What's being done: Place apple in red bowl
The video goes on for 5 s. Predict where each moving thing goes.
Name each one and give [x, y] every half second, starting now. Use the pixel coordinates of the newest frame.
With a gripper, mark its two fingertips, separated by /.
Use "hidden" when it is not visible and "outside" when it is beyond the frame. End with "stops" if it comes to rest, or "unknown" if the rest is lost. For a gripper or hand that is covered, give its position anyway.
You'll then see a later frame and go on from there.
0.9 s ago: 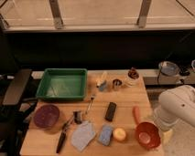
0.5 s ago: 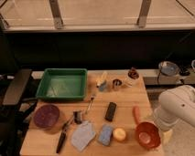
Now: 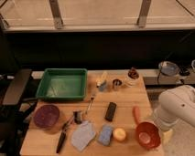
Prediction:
yellow apple: [119, 134] [119, 134] [119, 134] [119, 134] [119, 134] [119, 134] [119, 134] [120, 134] [122, 132] [133, 125] [148, 124]
robot's right gripper: [162, 144]/[145, 121] [162, 144]/[145, 121] [162, 144]/[145, 121] [162, 143]/[143, 120] [145, 141]/[126, 120] [126, 143]/[110, 123] [124, 142]/[110, 122] [124, 143]/[114, 127] [123, 137]/[119, 131] [133, 129]/[129, 123] [152, 129]/[146, 119]

